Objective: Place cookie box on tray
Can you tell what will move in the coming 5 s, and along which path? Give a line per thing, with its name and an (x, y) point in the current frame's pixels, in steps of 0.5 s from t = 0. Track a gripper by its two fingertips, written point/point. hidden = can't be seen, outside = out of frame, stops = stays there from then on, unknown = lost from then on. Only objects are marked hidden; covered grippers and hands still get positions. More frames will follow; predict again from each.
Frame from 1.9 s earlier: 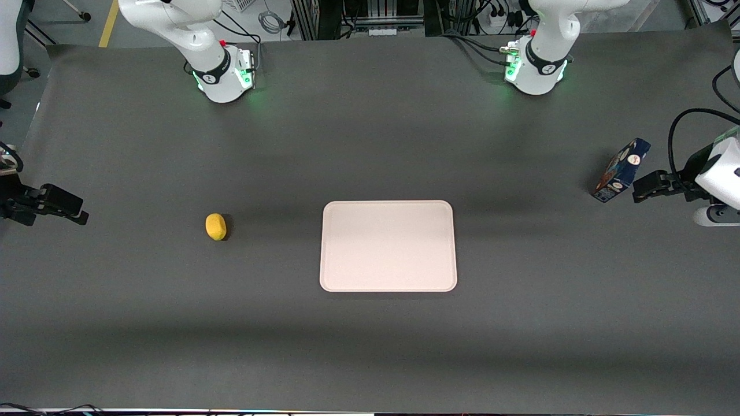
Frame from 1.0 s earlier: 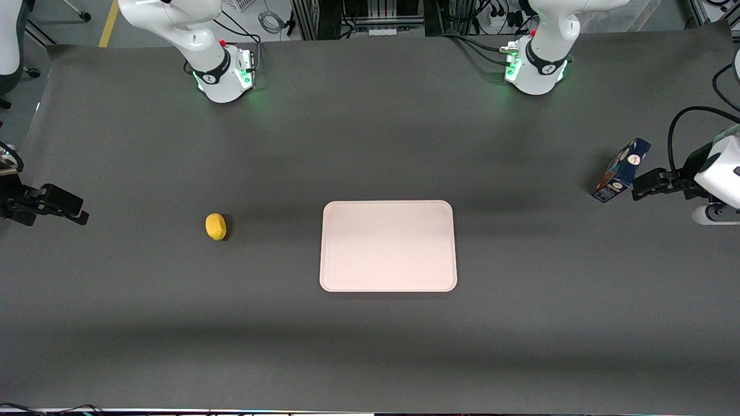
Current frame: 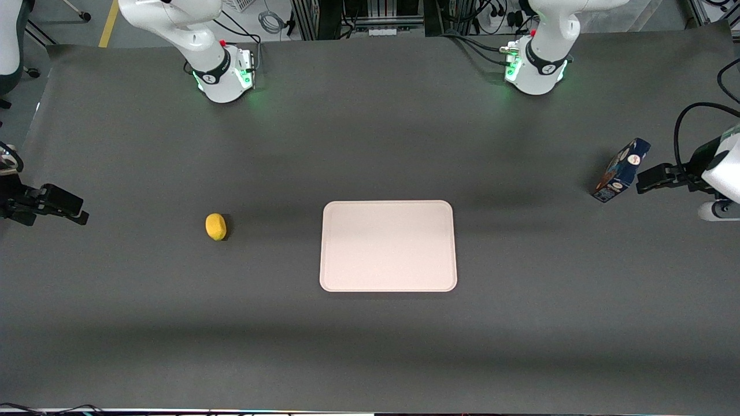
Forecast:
right gripper: (637, 174)/(638, 190) (639, 155)/(642, 171) (639, 147)/(645, 163) (635, 141)/(646, 156) (631, 139)/(645, 153) (625, 137)/(642, 151) (620, 138)/(639, 152) (614, 143)/(635, 157) (609, 148)/(632, 163) (608, 152)/(631, 167) (609, 155)/(630, 169)

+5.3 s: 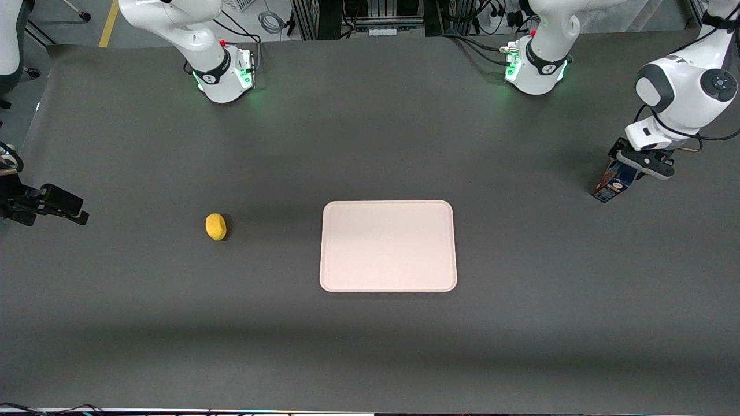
blue cookie box: (621, 170) (624, 174) (634, 178) (672, 182) (719, 171) (655, 171) (536, 170) (465, 185) (445, 210) (442, 221) (436, 225)
right gripper: (612, 157)/(629, 169) (617, 158)/(632, 169) (628, 161)/(642, 170) (669, 161)/(680, 172) (723, 150)/(729, 162) (653, 150)/(657, 163) (525, 153)/(536, 162) (451, 175)/(468, 179) (434, 204)/(452, 206) (432, 218)/(451, 219) (427, 221)/(446, 222)

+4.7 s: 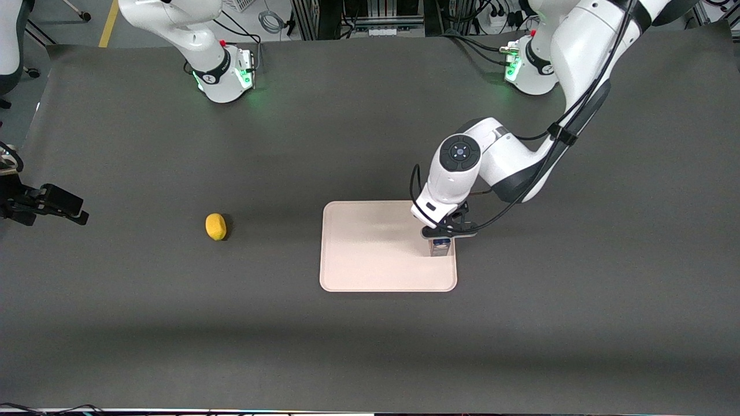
right gripper: (431, 220)/(450, 221) (425, 222)/(444, 224) (423, 225)/(442, 226) (418, 228)/(443, 229) (411, 228)/(448, 231) (406, 226)/(450, 232) (458, 201)/(476, 215) (596, 184)/(596, 201) (624, 166)/(622, 183) (609, 160)/(609, 177) (600, 161)/(602, 179)

